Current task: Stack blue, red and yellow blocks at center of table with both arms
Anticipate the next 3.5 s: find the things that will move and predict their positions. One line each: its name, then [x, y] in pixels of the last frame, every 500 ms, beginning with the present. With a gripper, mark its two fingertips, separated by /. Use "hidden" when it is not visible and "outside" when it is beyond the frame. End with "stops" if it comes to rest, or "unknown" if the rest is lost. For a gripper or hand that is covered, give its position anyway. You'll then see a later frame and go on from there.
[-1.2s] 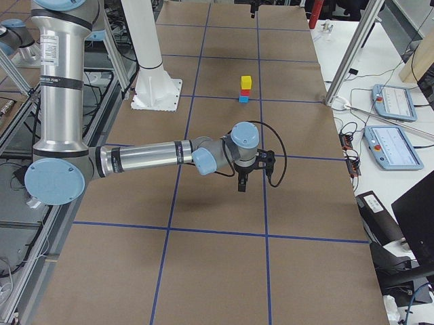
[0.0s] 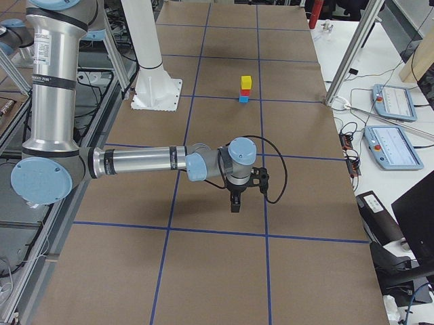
robot's left gripper: outside/[249, 4] outside/[247, 2] outside outside stops
robot's right gripper: [233, 188]/[234, 209] [238, 186]/[239, 207] [240, 188]/[241, 208] [240, 190]/[240, 211] [240, 190]/[240, 211] [241, 189]/[241, 209] stops

